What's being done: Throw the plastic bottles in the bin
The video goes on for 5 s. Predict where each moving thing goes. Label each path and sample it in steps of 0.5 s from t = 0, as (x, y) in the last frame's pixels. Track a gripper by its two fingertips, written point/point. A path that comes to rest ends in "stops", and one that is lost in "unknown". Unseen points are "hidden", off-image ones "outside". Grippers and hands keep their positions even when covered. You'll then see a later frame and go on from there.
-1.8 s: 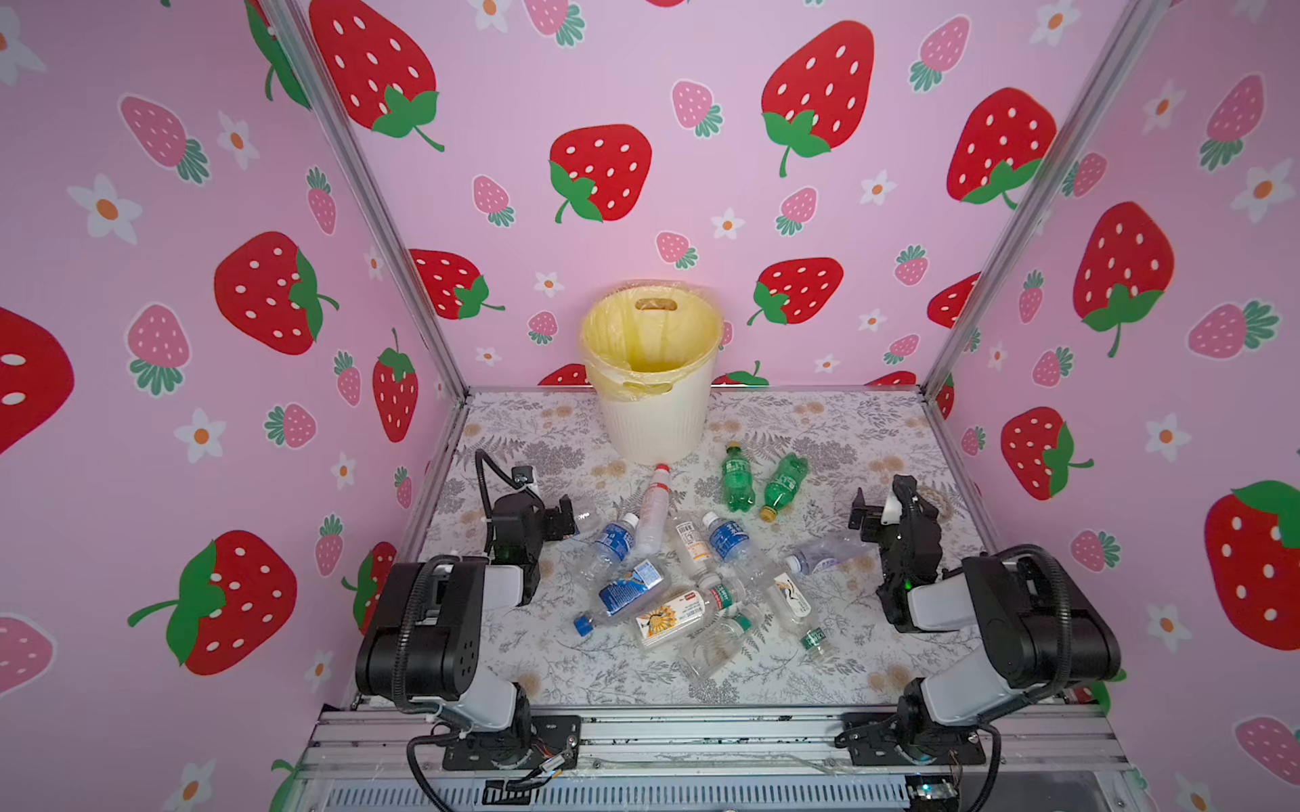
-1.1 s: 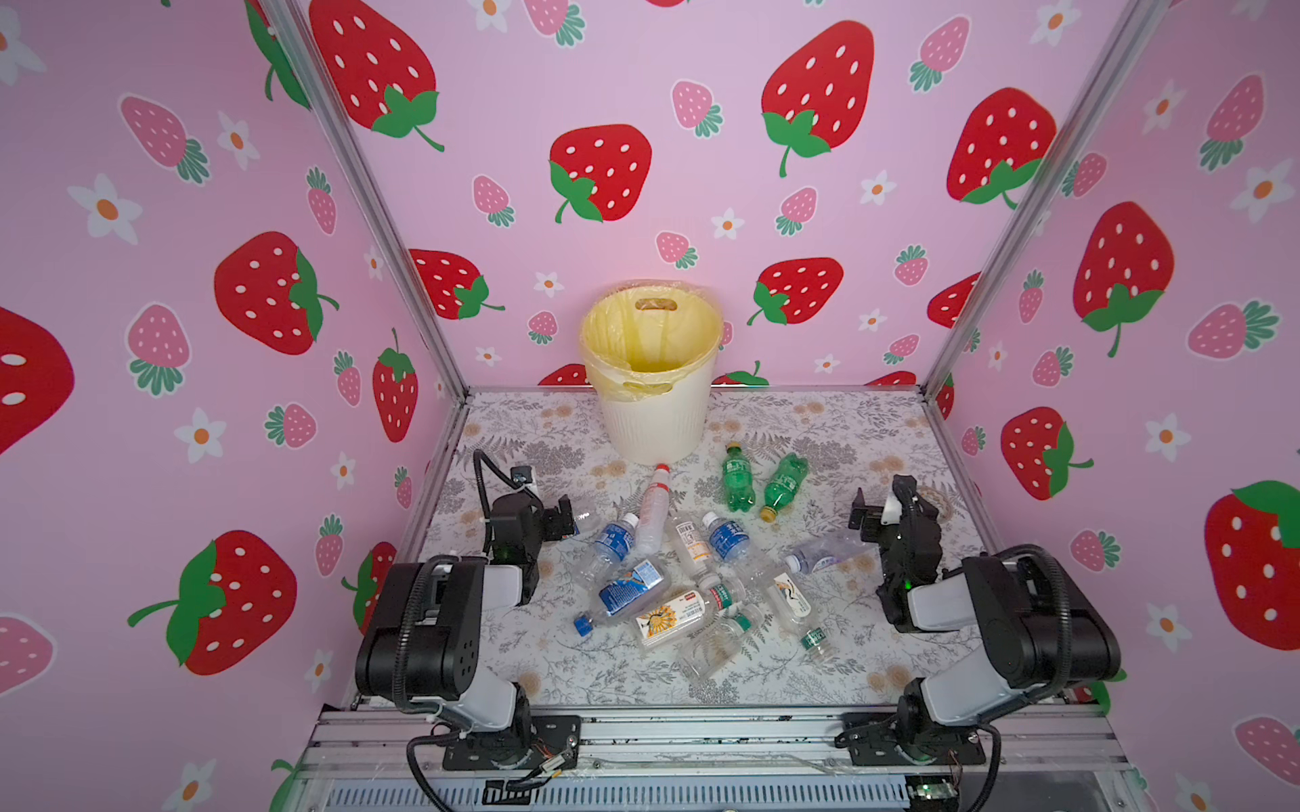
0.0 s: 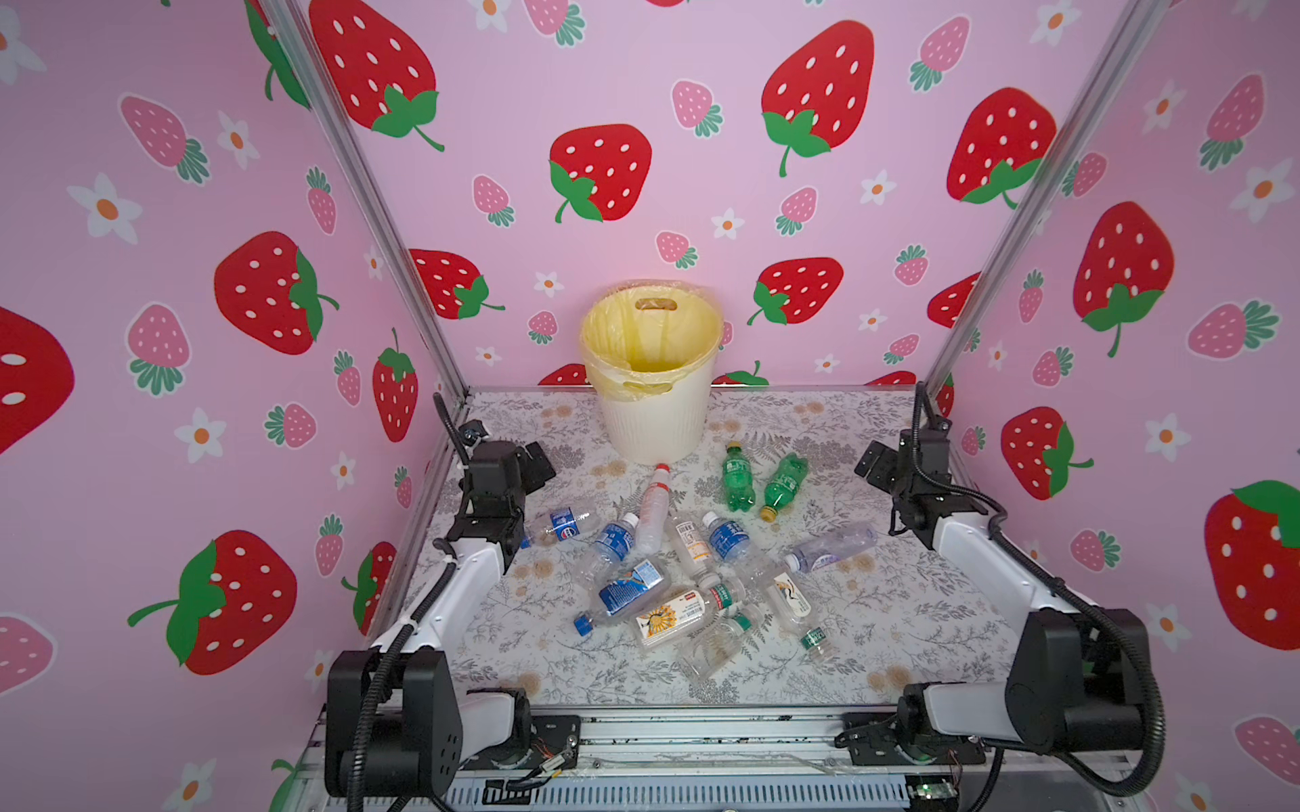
clear bottle with white cap: (829, 550) (829, 550) (829, 550) (829, 549) (832, 545) (840, 537) (851, 500) (857, 456) (825, 402) (790, 393) (737, 337)
robot's left gripper: (487, 473)/(534, 448) (539, 483)/(583, 459) (532, 476)/(579, 452) (532, 483)/(579, 461) (533, 483)/(578, 460) (535, 484)/(579, 460) (532, 483)/(577, 460) (537, 479)/(583, 458) (537, 480)/(583, 459) (526, 484)/(570, 460) (522, 484)/(563, 458)
robot's right gripper: (877, 447)/(921, 473) (863, 484)/(903, 518) (831, 515)/(867, 548) (821, 530)/(852, 562) (814, 530)/(834, 552) (827, 522)/(841, 539) (852, 495)/(865, 510) (856, 458)/(871, 470) (800, 384)/(820, 387) (779, 392)/(799, 391) (737, 358)/(759, 354)

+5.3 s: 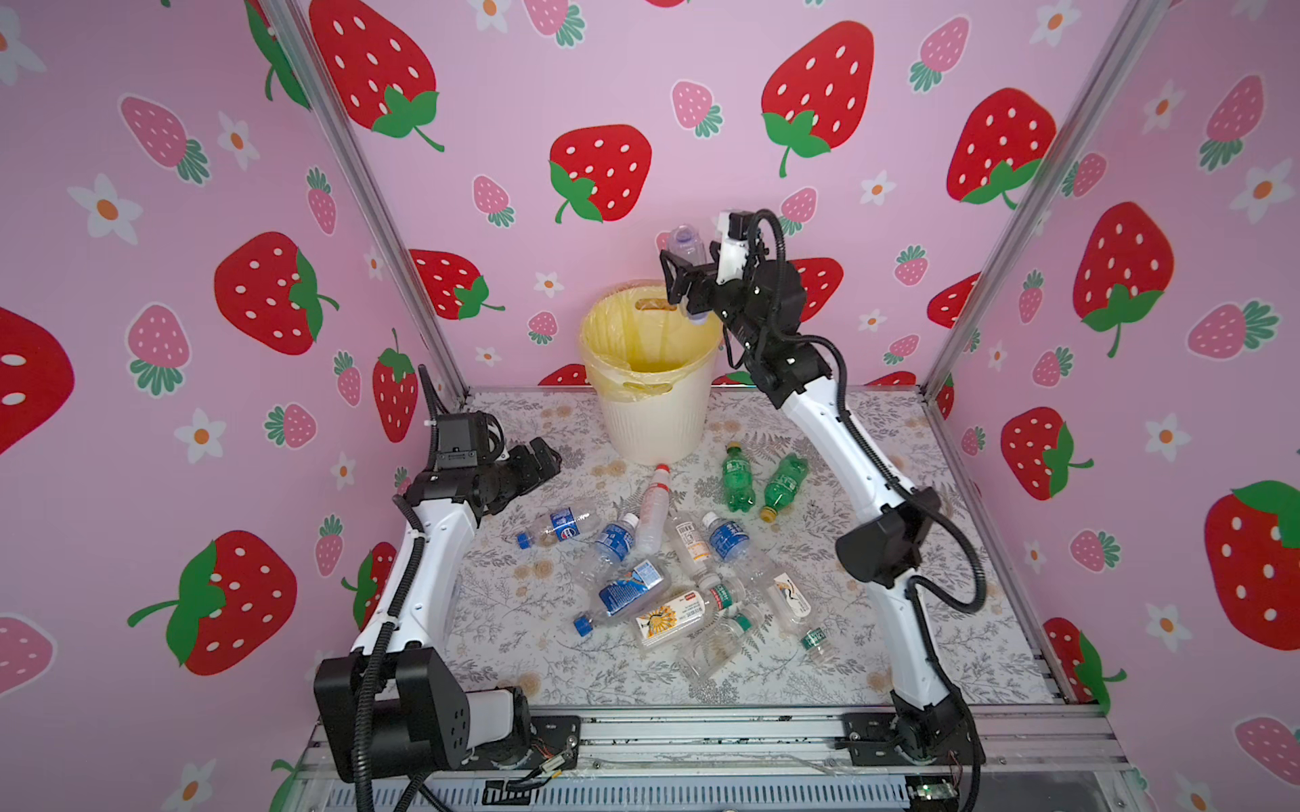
robot's left gripper: (518, 485)/(559, 458) (516, 485)/(557, 457) (511, 486)/(553, 458) (509, 482)/(557, 467) (538, 475)/(586, 487) (535, 488)/(579, 510) (539, 499)/(580, 524) (537, 506)/(578, 529) (538, 516)/(577, 537) (541, 522)/(572, 537) (540, 518)/(566, 529)
robot's right gripper: (667, 249)/(713, 242) (690, 305)/(738, 298) (751, 395)/(796, 394) (785, 453)/(828, 454) (791, 487)/(833, 482) (788, 497)/(830, 491) stops

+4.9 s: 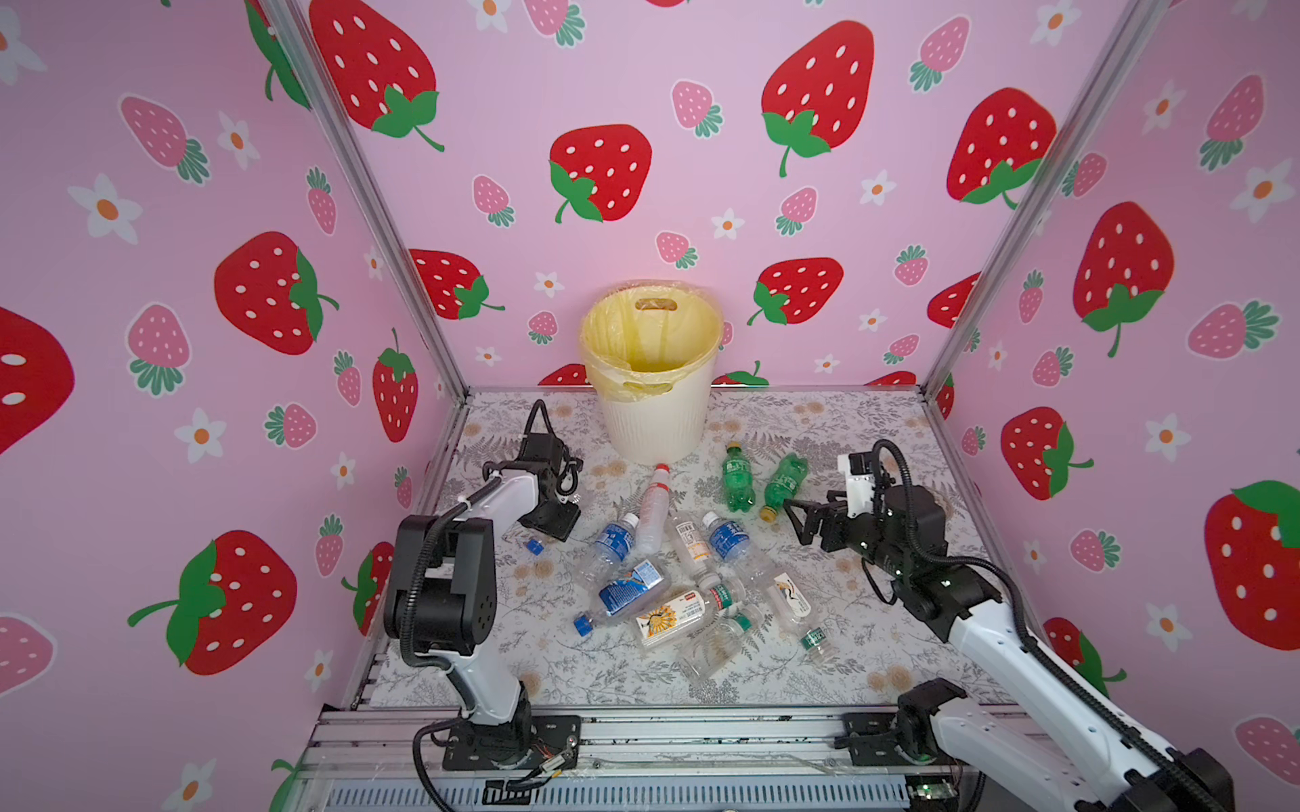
small clear bottle with blue cap: (555, 518) (547, 493) (548, 461) (559, 428) (573, 408) (571, 388) (577, 402) (579, 384) hidden hidden hidden
robot's left gripper: (542, 519)/(568, 531) (533, 491)/(561, 500) (533, 460)/(566, 464) (546, 436)/(578, 435) (559, 418)/(590, 416) (561, 399)/(591, 395) (569, 414)/(597, 411) (571, 395)/(600, 392) (608, 280)/(653, 275) (588, 303)/(638, 294) (554, 421)/(606, 410)
robot's right gripper: (786, 500)/(826, 495) (787, 499)/(827, 495) (786, 505)/(825, 504) (781, 511)/(821, 513) (782, 513)/(822, 517) (782, 515)/(821, 521) (788, 513)/(828, 520) (792, 515)/(832, 523) (796, 518)/(837, 526) (795, 512)/(836, 520) (790, 491)/(830, 499)

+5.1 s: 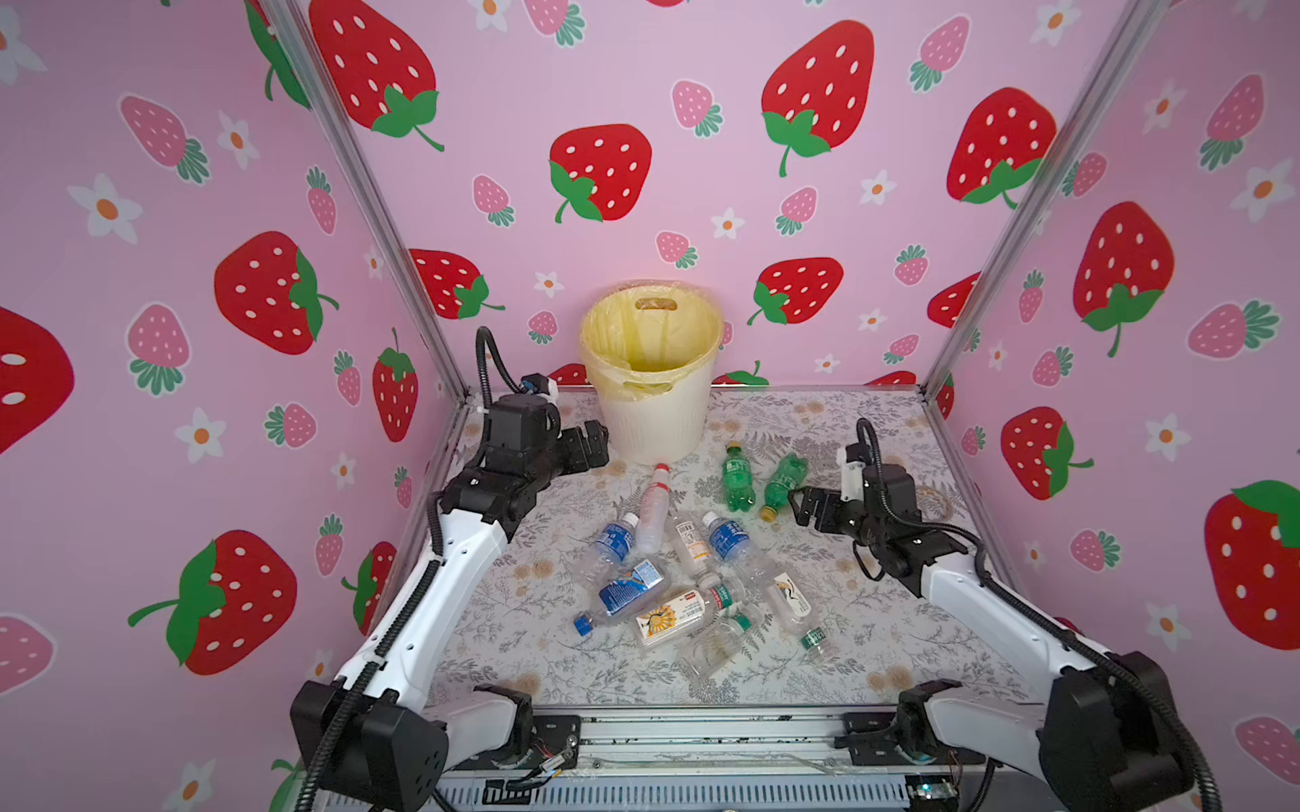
green bottle with yellow cap: (784, 483) (784, 483) (784, 483) (784, 483) (784, 483) (785, 485) (788, 489) (790, 493) (785, 475) (778, 451) (772, 428)
robot's left gripper: (555, 440)/(606, 430) (531, 460)/(578, 441) (535, 482)/(579, 463) stops
robot's right gripper: (791, 491)/(832, 499) (793, 500)/(834, 510) (793, 508)/(834, 520) (788, 497)/(827, 513) (783, 467)/(817, 489) (782, 465)/(810, 488) (782, 471)/(802, 489) (782, 477)/(800, 492) (797, 457)/(817, 469) (779, 435)/(802, 440) (756, 421)/(780, 420)

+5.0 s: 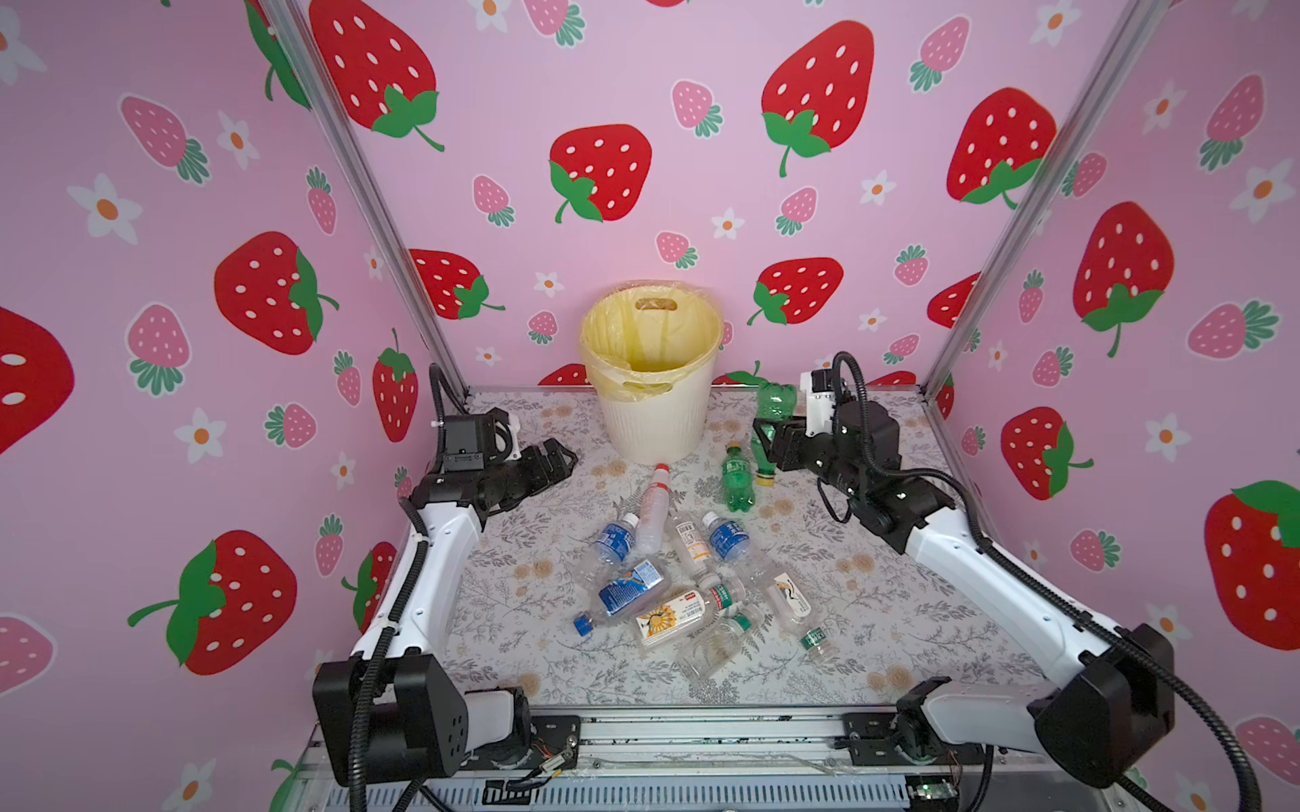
green bottle with yellow cap: (772, 428) (749, 398) (752, 412) (757, 412) (705, 298) hidden hidden hidden hidden hidden hidden
robot's left gripper: (535, 482)/(575, 458) (536, 484)/(576, 461) (533, 483)/(572, 459) (533, 481)/(570, 456) (531, 482)/(568, 456) (526, 481)/(563, 455) (526, 481)/(563, 455) (560, 492)/(607, 481) (572, 515)/(624, 515) (570, 536)/(622, 539) (568, 553)/(618, 561)
robot's right gripper: (756, 421)/(780, 420) (721, 383)/(745, 380) (735, 408)/(759, 403) (748, 438)/(772, 431) (657, 263)/(704, 258) (682, 320)/(729, 315) (716, 386)/(760, 378) (756, 452)/(800, 443) (764, 494)/(807, 486) stops

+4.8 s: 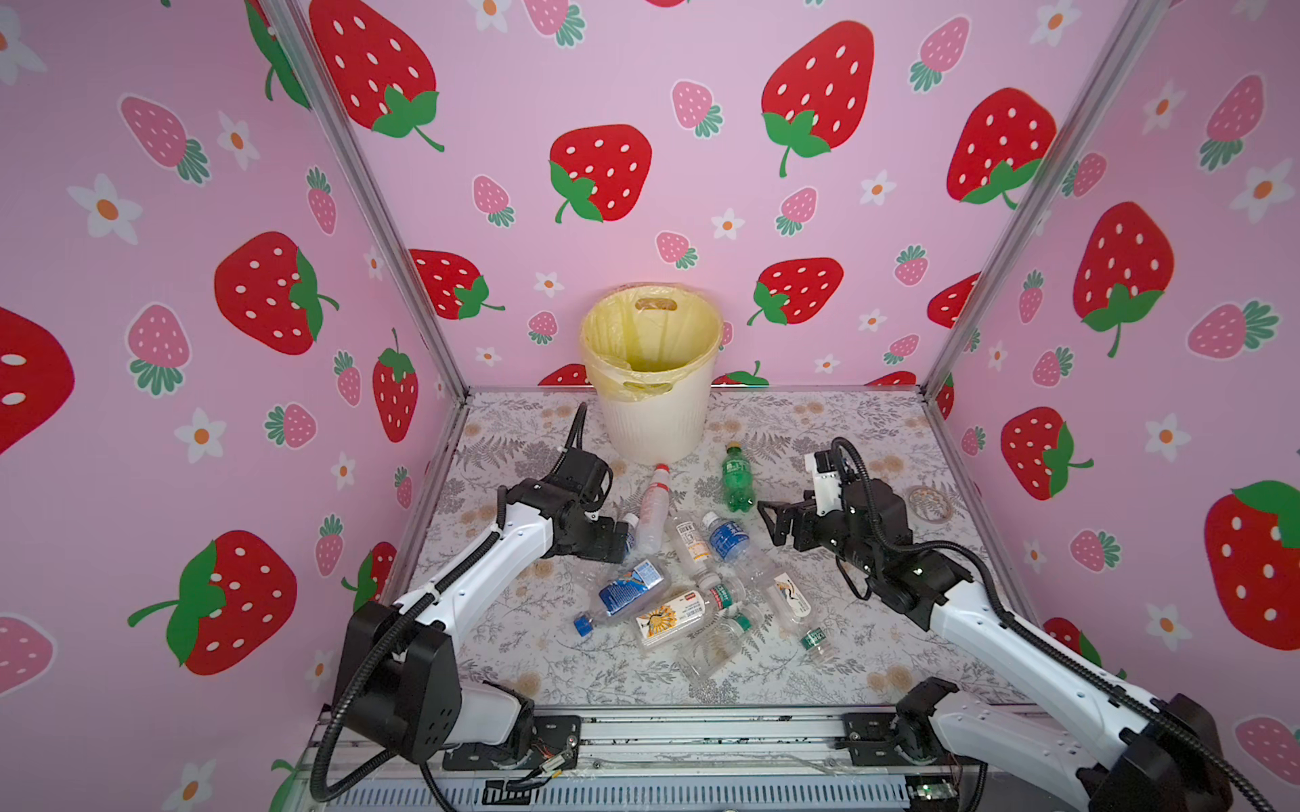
blue-label bottle with white cap: (613, 542) (613, 542) (613, 542) (611, 538) (607, 534) (601, 528) (593, 505) (586, 447) (577, 390) (579, 404) (581, 341)
robot's left gripper: (569, 545)/(620, 551) (569, 559)/(618, 570) (570, 564)/(616, 574) (571, 563)/(610, 569) (574, 564)/(607, 569) (575, 561)/(604, 564) (573, 537)/(601, 537) (568, 485)/(597, 483) (573, 432)/(601, 428) (579, 442)/(605, 439) (584, 385)/(609, 380)
robot's right gripper: (760, 501)/(802, 495) (761, 504)/(803, 497) (759, 501)/(798, 493) (757, 502)/(796, 495) (757, 504)/(796, 496) (758, 504)/(797, 497) (758, 504)/(797, 498) (761, 506)/(800, 502) (765, 514)/(805, 512) stops

